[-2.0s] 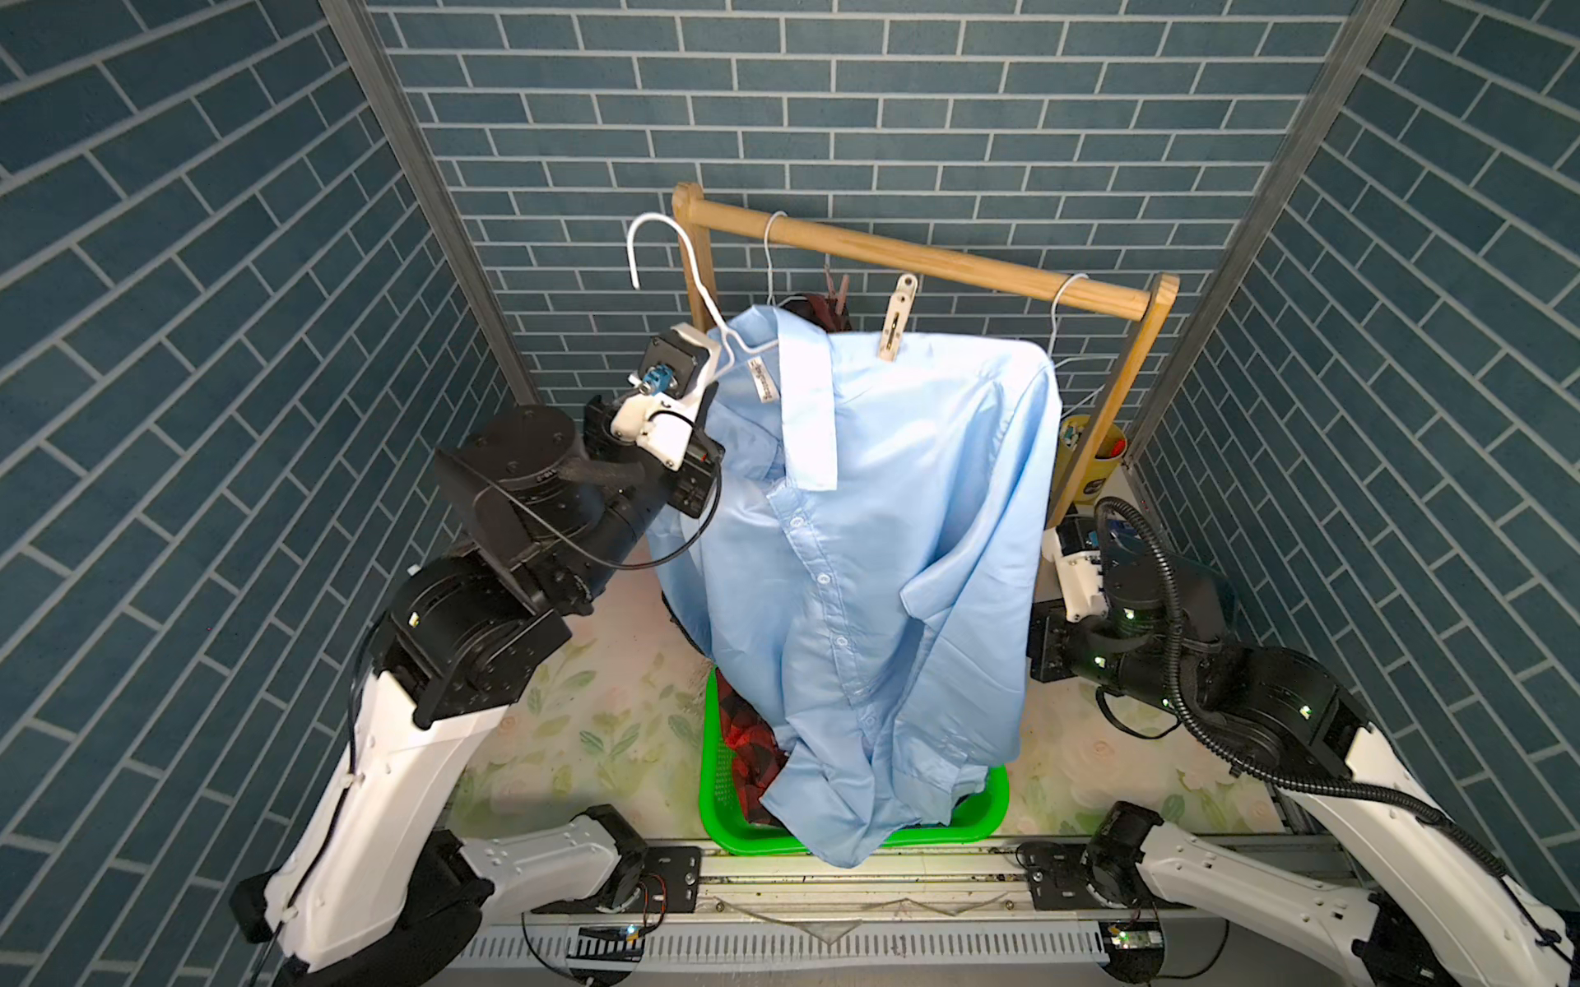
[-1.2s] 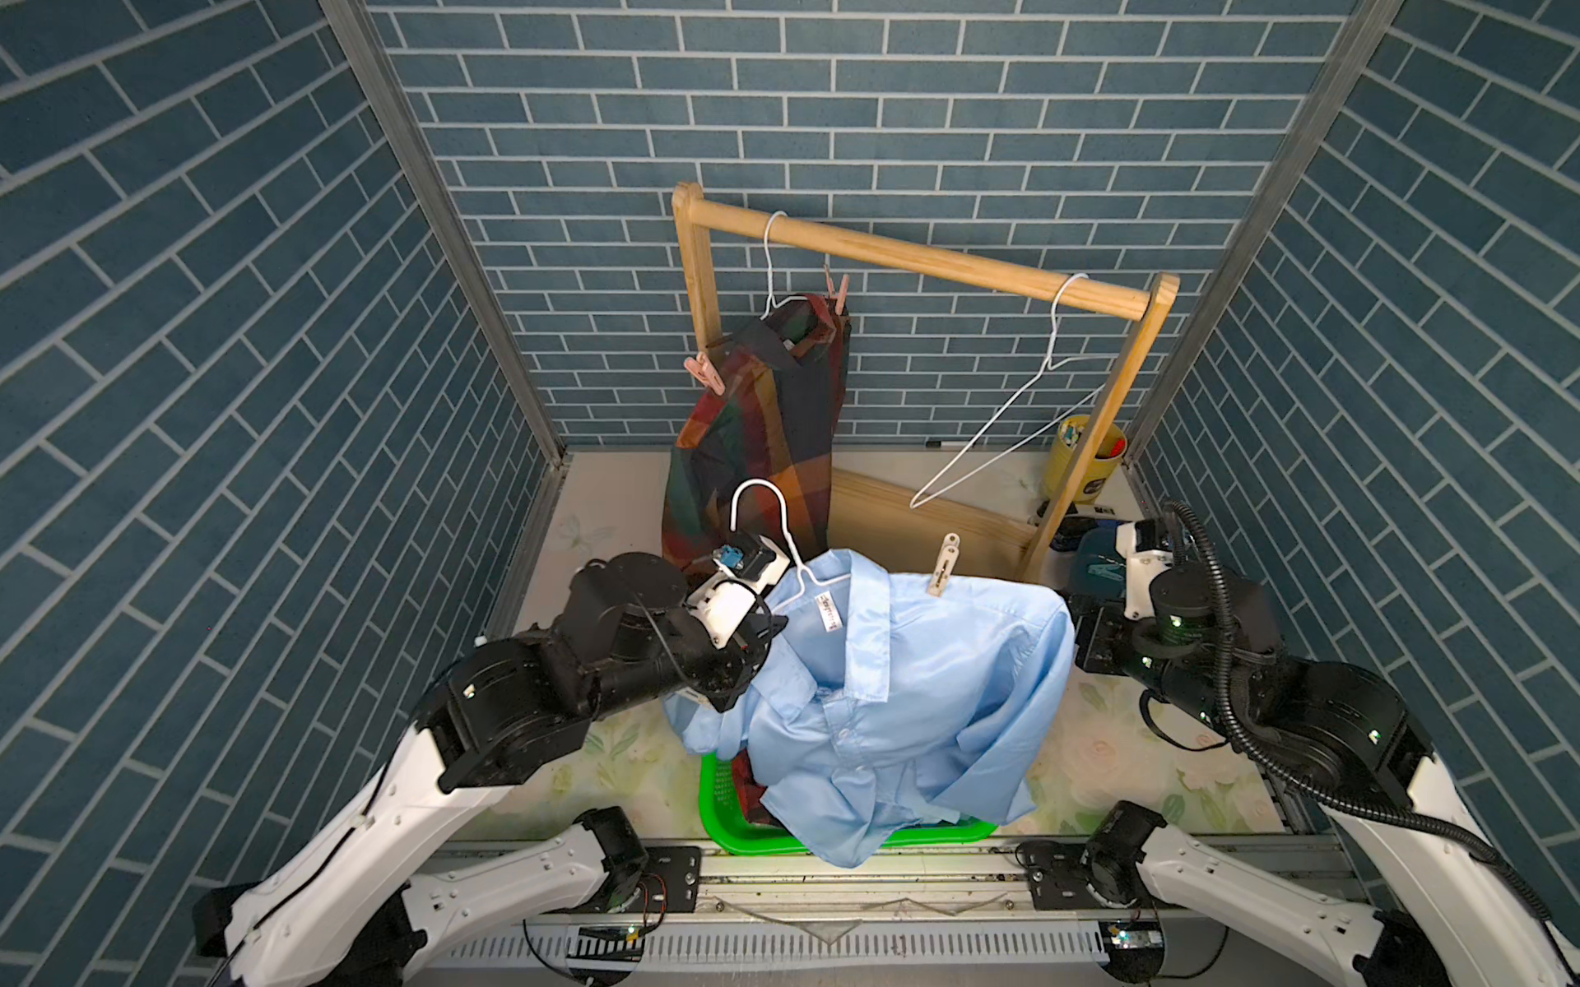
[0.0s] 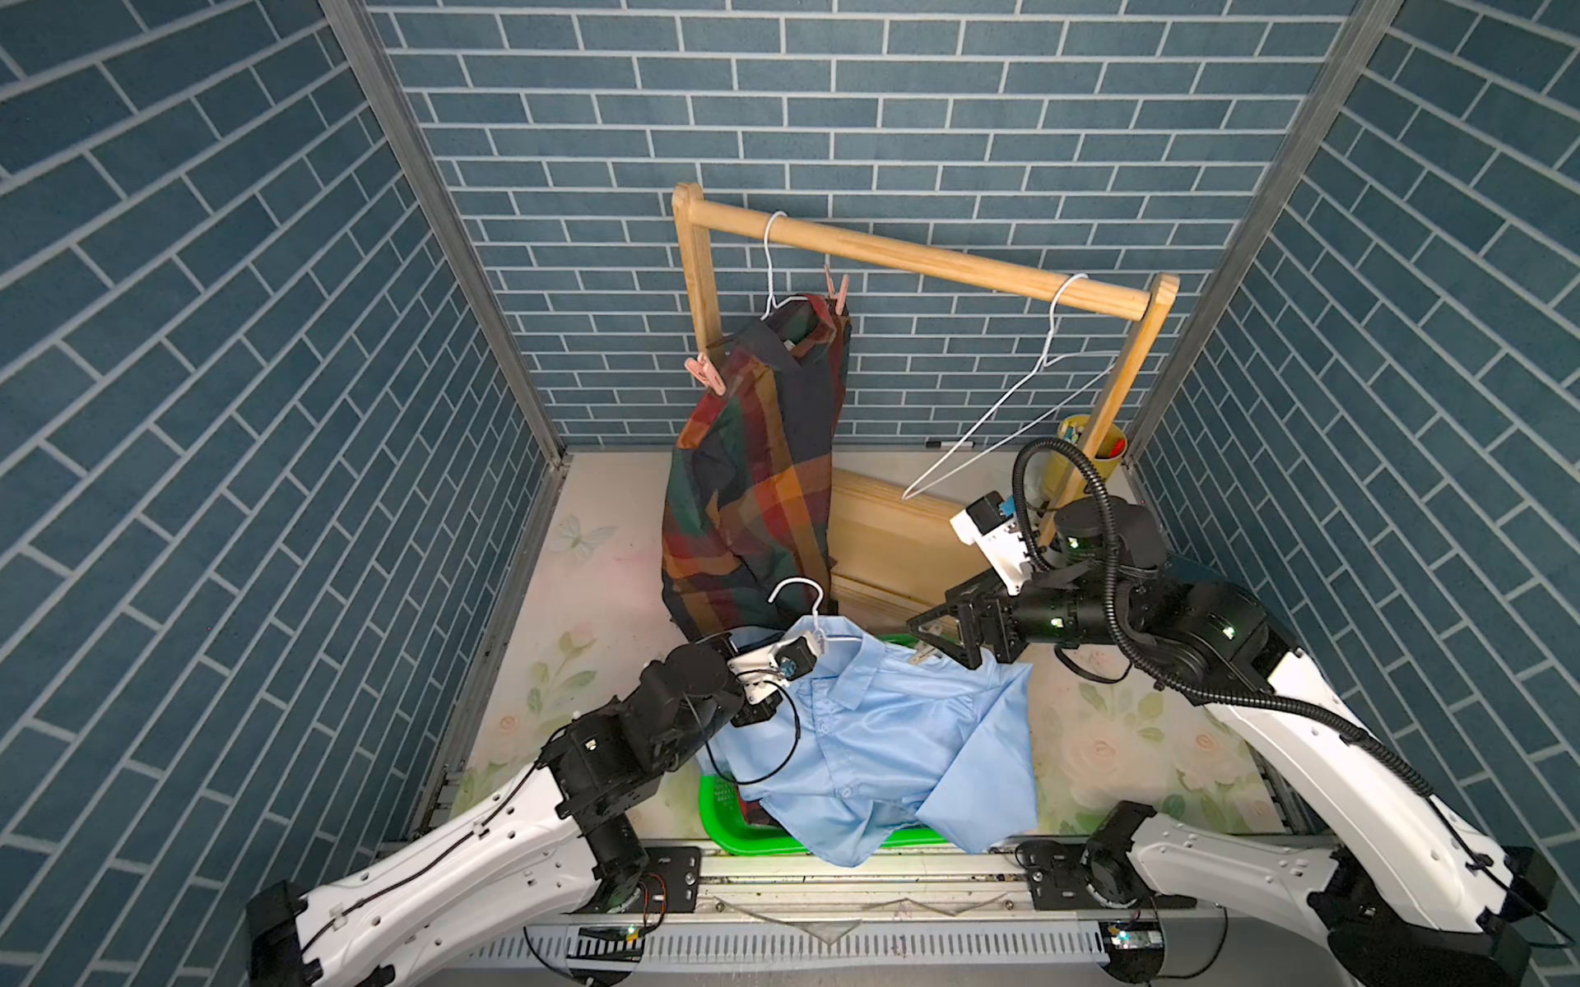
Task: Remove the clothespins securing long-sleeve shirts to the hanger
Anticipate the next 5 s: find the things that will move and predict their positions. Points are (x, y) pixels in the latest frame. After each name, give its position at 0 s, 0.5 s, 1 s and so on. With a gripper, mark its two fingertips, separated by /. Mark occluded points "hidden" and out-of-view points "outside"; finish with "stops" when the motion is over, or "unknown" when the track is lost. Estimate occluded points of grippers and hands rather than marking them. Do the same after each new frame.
robot's right gripper: (911, 624)/(947, 597) (924, 634)/(952, 619) (915, 644)/(933, 632) (930, 664)/(946, 653) (936, 661)/(966, 640) (956, 698)/(980, 653) (943, 691)/(960, 648) (939, 682)/(950, 651) (936, 676)/(946, 645) (938, 675)/(945, 652) (938, 667)/(941, 657)

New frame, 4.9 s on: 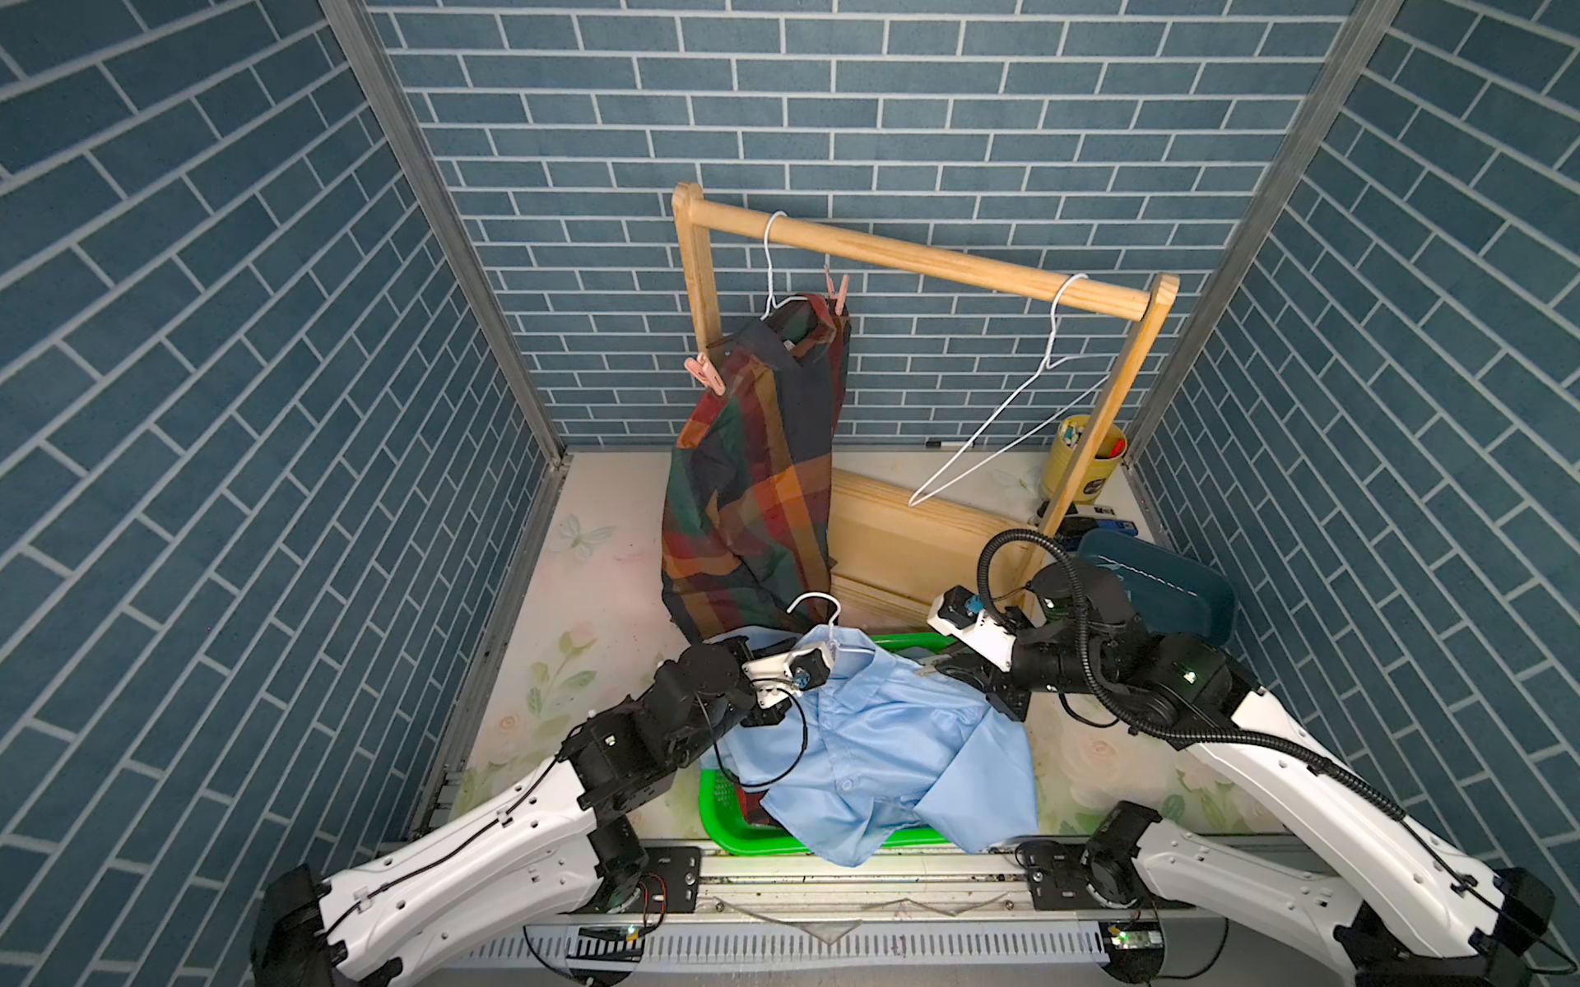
beige clothespin: (936, 664) (938, 662) (950, 646) (987, 607) hidden hidden (1145, 609) (1145, 613) hidden (1145, 614) (1145, 614)
robot's right gripper: (939, 667)/(942, 657) (943, 669)/(945, 662) (957, 648)/(959, 643) (998, 605)/(1001, 602) (1094, 574)/(1100, 574) (1178, 596)/(1183, 599) (1160, 573)/(1184, 589) (1166, 546)/(1205, 575) (1002, 603)/(1046, 599) (926, 693)/(950, 648) (893, 683)/(916, 642)

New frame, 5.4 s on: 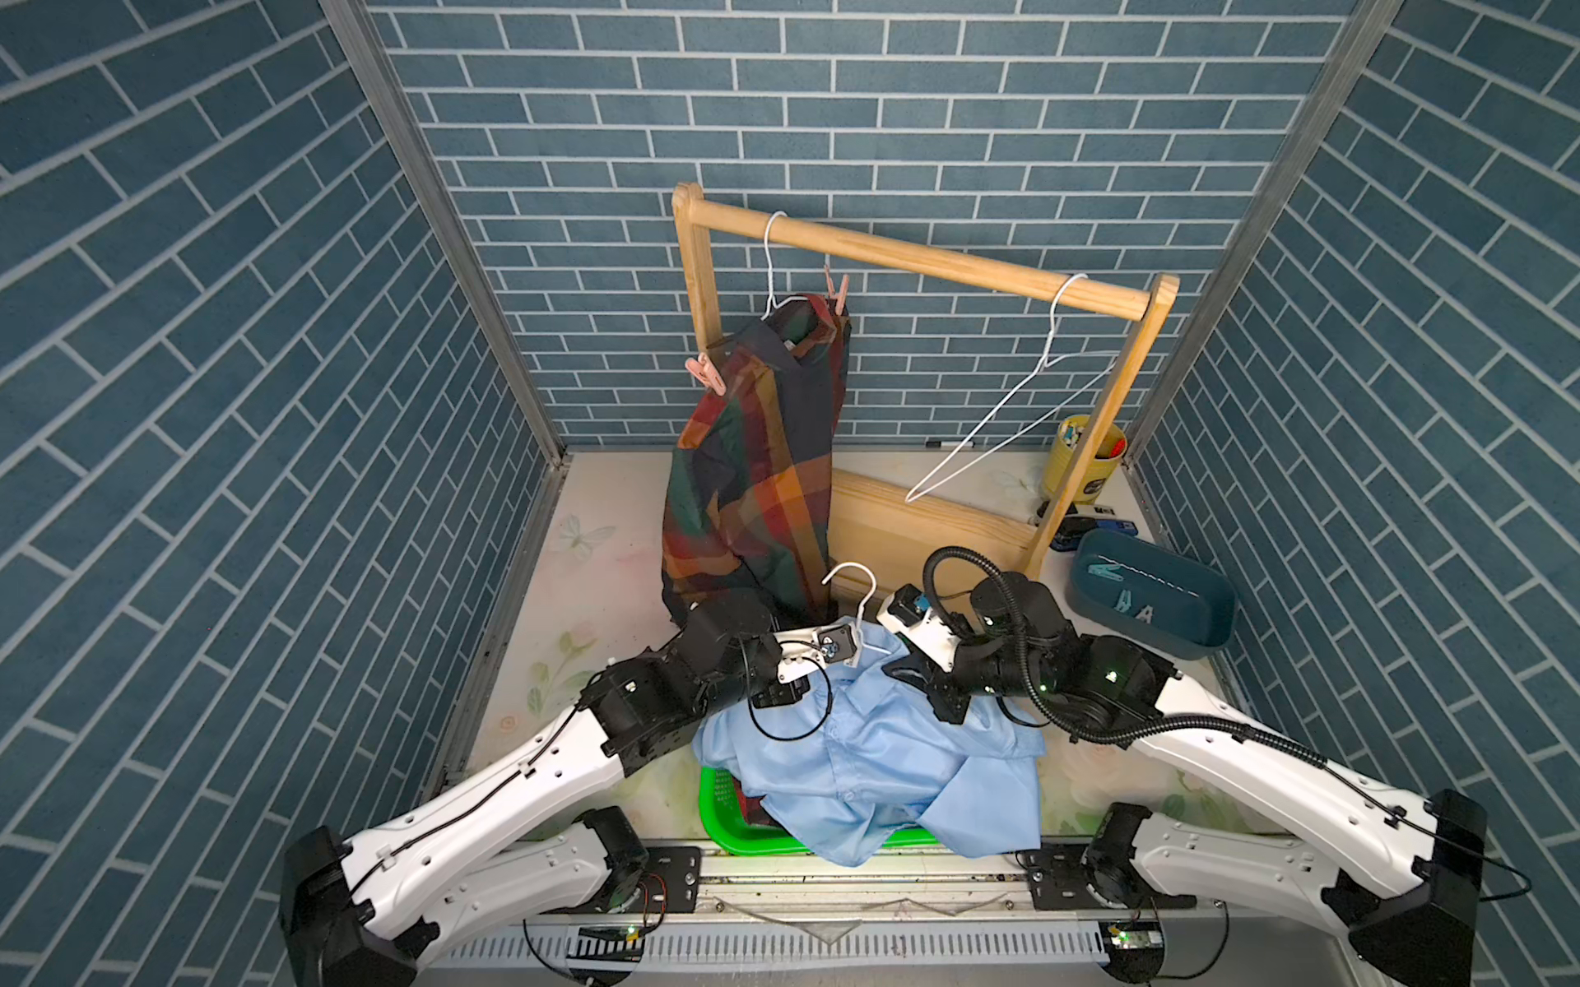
white wire hanger: (859, 646) (881, 669) (895, 688) (912, 699) (917, 701) (921, 701) stops
grey clothespin: hidden hidden hidden (785, 673) (783, 671) (784, 673) (785, 674) (783, 673) (783, 671) (785, 642) (783, 642)
white clothespin: (854, 654) (881, 671) (897, 696) (912, 709) (917, 711) (921, 711) (926, 711) (925, 706) (923, 703) (926, 693) (922, 689)
robot's left gripper: (819, 635)/(820, 640) (770, 570)/(804, 641) (764, 589)/(788, 659) (764, 612)/(784, 669) (775, 633)/(789, 686) (783, 628)/(793, 675) (784, 636)/(791, 671) (787, 640)/(791, 661) stops
robot's right gripper: (886, 666)/(887, 665) (919, 686)/(920, 684) (934, 707)/(935, 705) (952, 725)/(953, 722) (958, 726)/(959, 723) (963, 726)/(963, 723) (964, 723)/(965, 720) (963, 720)/(963, 717) (962, 716)/(963, 713) stops

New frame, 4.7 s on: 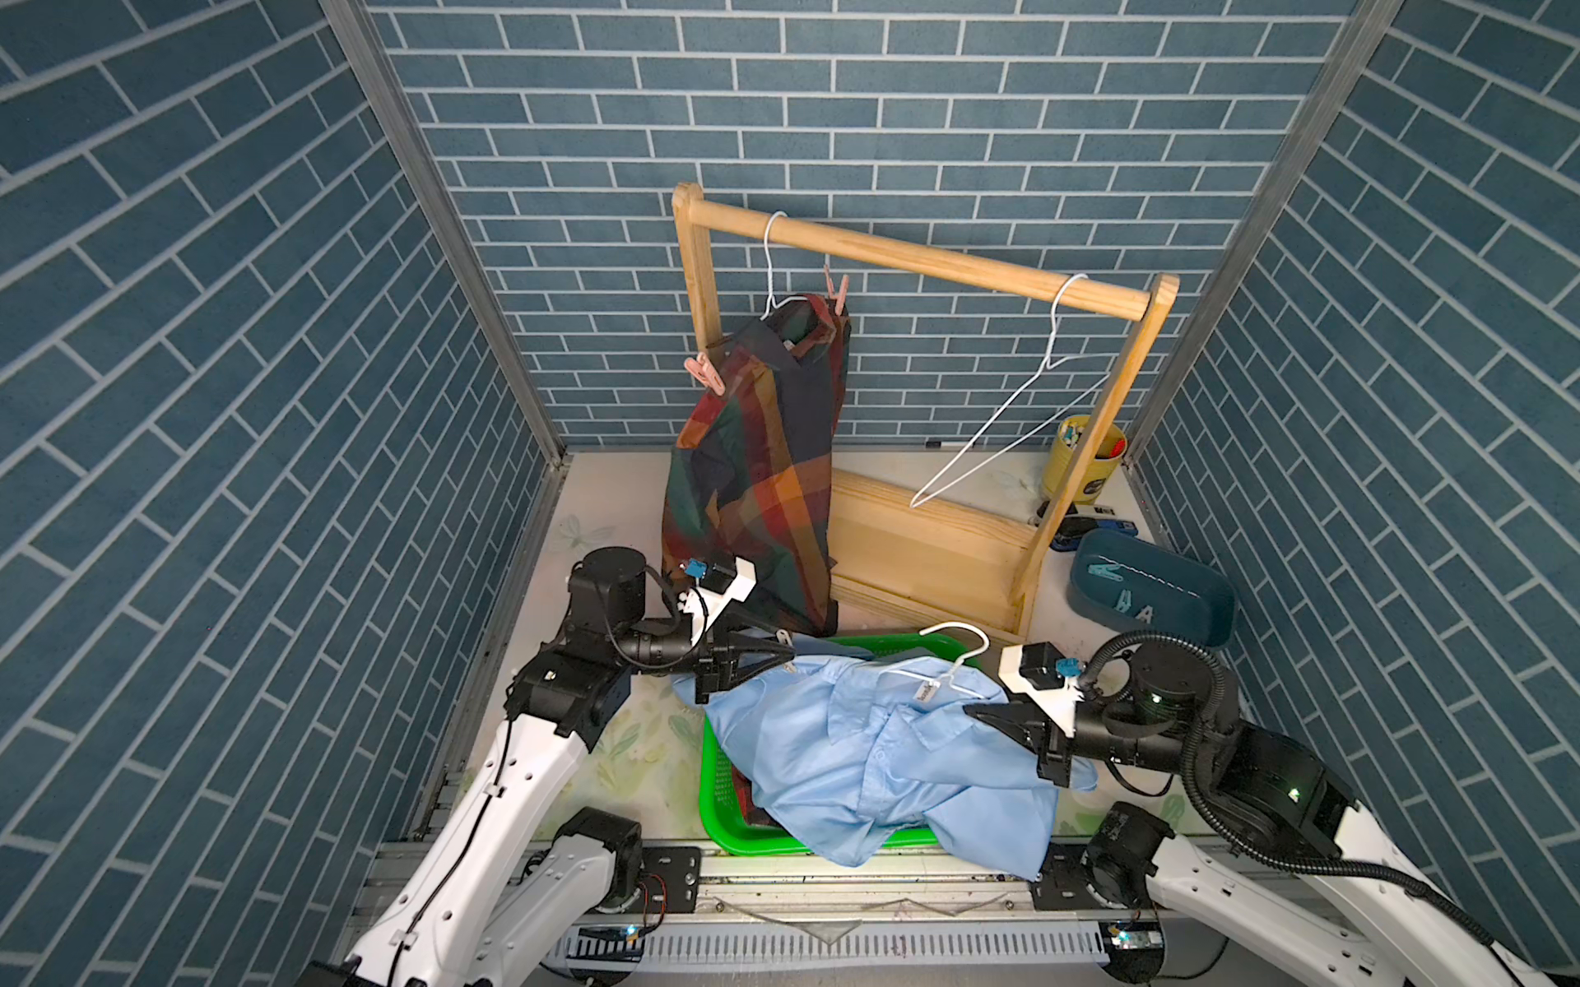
white wire hanger: (926, 691) (920, 688) (916, 686) (914, 686) (904, 681) (913, 683) (892, 674) (880, 647) stops
grey clothespin: (785, 642) (782, 642) (779, 640) (771, 630) (761, 615) (754, 601) (746, 595) (745, 584) (785, 605) (831, 616) (839, 609)
white clothespin: (926, 691) (920, 688) (916, 686) (914, 686) (906, 681) (915, 683) (893, 674) (878, 649) (880, 635) hidden hidden
robot's left gripper: (790, 637)/(793, 652) (789, 637)/(792, 650) (784, 634)/(788, 647) (777, 625)/(782, 638) (764, 611)/(772, 623) (759, 593)/(768, 605) (741, 589)/(751, 599) (739, 569)/(748, 581) (778, 588)/(785, 601) (835, 600)/(840, 614) (839, 597)/(844, 611)
robot's right gripper: (964, 705)/(965, 703) (958, 705)/(958, 702) (955, 704)/(956, 701) (953, 706)/(954, 703) (943, 703)/(943, 700) (952, 704)/(953, 702) (958, 705)/(959, 702) (893, 683)/(904, 661) (911, 675)/(944, 622) (845, 653)/(875, 591) (833, 638)/(851, 596)

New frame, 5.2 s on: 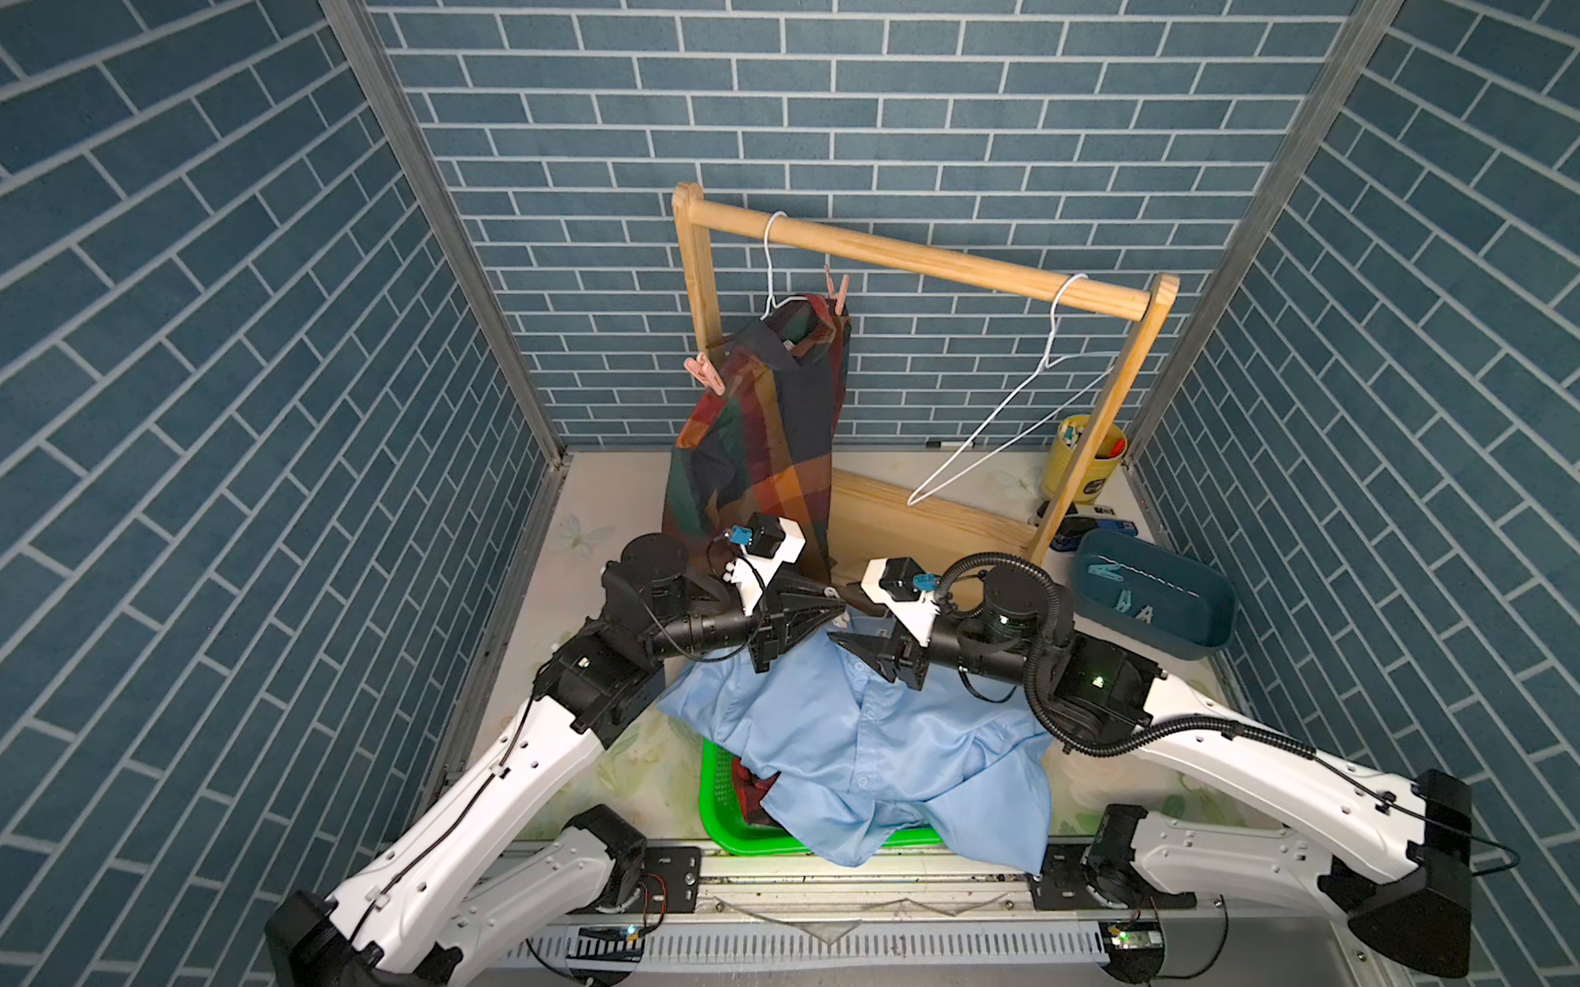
grey clothespin: (837, 605) (837, 605) (834, 602) (833, 604) (834, 605) (962, 590) hidden hidden (1153, 605) (1155, 591) (1154, 586)
robot's left gripper: (838, 593)/(844, 606) (839, 592)/(846, 604) (839, 589)/(846, 602) (837, 586)/(849, 609) (822, 565)/(855, 625) (783, 542)/(826, 605) (790, 534)/(841, 570) (792, 537)/(844, 570) (789, 553)/(840, 585) (782, 575)/(832, 608) (777, 575)/(828, 609)
robot's right gripper: (830, 635)/(847, 592) (824, 625)/(836, 593) (823, 617)/(830, 599) (824, 619)/(829, 606) (825, 626)/(830, 613) (924, 601)/(932, 589) (1142, 614)/(1157, 614) (1118, 579)/(1133, 581) (1181, 587)/(1191, 595) (1162, 570)/(1169, 578) (1143, 564)/(1162, 587)

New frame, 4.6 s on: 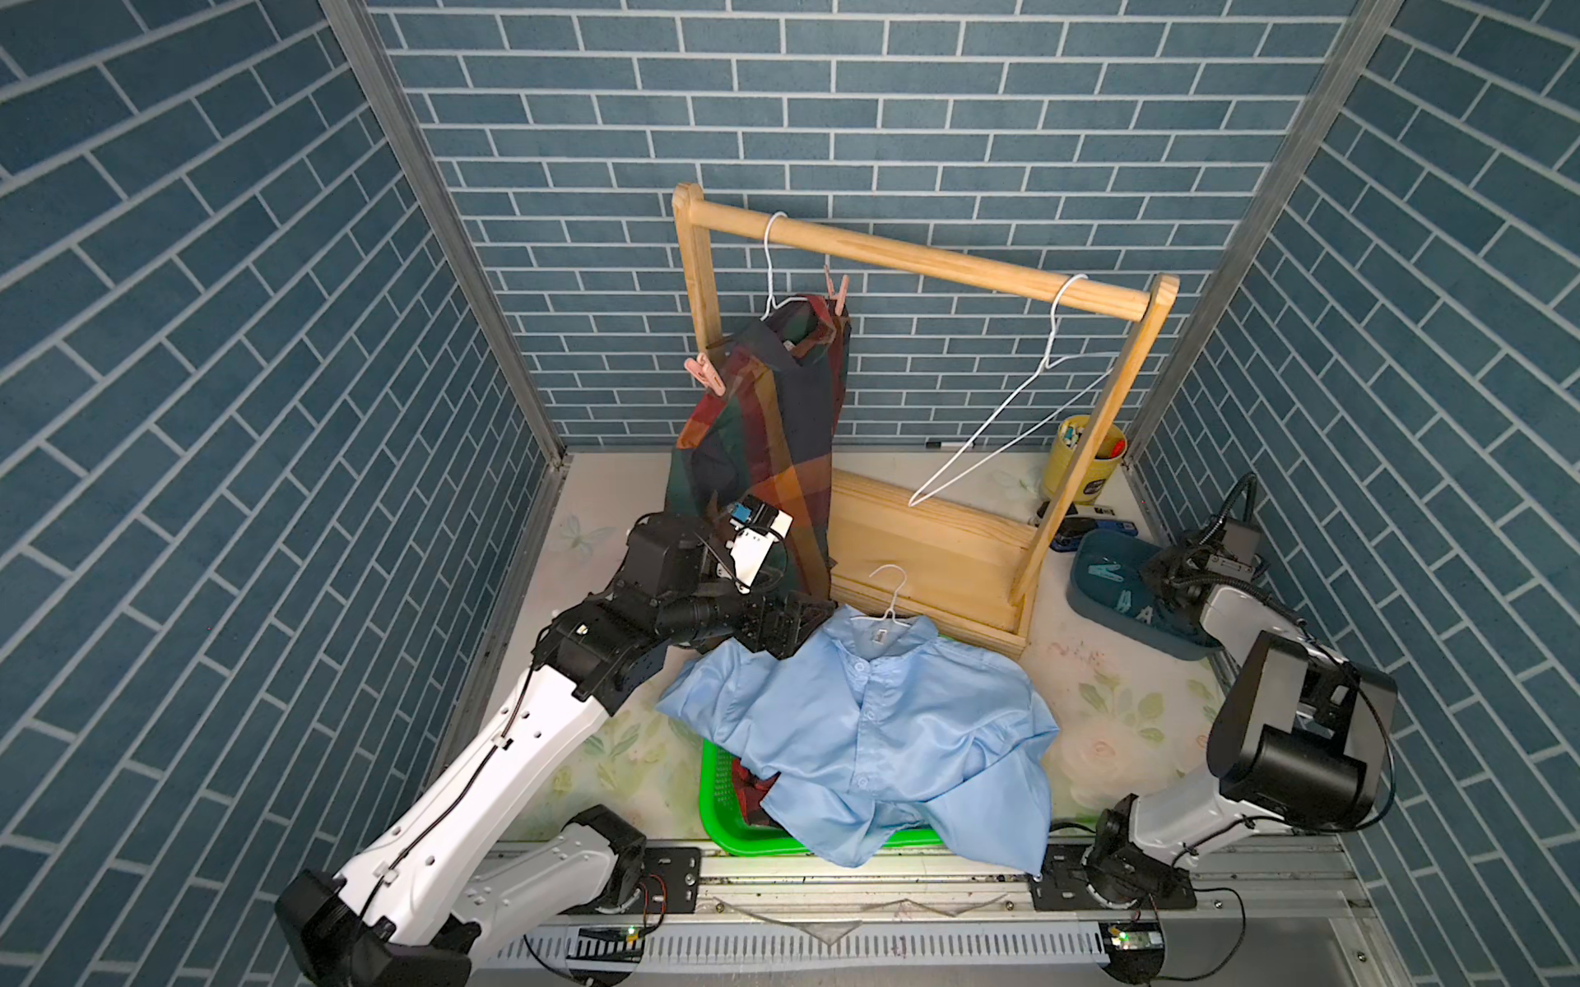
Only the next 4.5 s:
robot's left gripper: (781, 575)/(831, 608) (776, 575)/(827, 609) (797, 592)/(844, 631) (787, 613)/(837, 644) (783, 614)/(835, 642) (786, 607)/(838, 635) (807, 592)/(846, 645) (849, 593)/(868, 636) (876, 608)/(884, 631) (883, 627)/(888, 645)
robot's right gripper: (1156, 572)/(1162, 579) (1142, 563)/(1162, 587) (1140, 534)/(1167, 558) (956, 630)/(982, 637) (902, 616)/(920, 621) (896, 607)/(897, 607) (905, 615)/(906, 615) (901, 633)/(901, 632) stops

